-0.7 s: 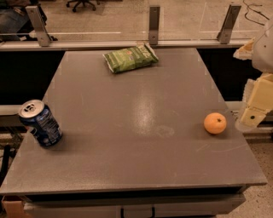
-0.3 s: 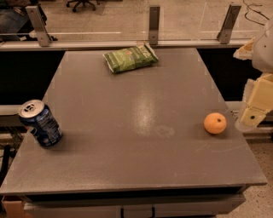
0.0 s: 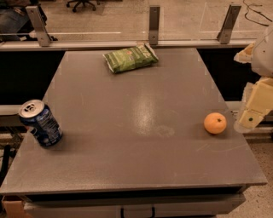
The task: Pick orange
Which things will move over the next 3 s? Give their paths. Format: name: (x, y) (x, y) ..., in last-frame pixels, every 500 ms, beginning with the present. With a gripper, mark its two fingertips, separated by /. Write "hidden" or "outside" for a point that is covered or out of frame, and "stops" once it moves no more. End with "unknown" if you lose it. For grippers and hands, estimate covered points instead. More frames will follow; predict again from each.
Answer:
orange: (215, 123) (215, 123) (215, 123) (215, 123) (215, 123) (214, 121) (209, 118)
robot gripper: (239, 129)/(235, 59) (236, 135)/(237, 70) (231, 139)/(235, 80) (224, 142)/(230, 87) (217, 138)/(221, 97) (210, 130)/(213, 105) (205, 125)/(207, 106)

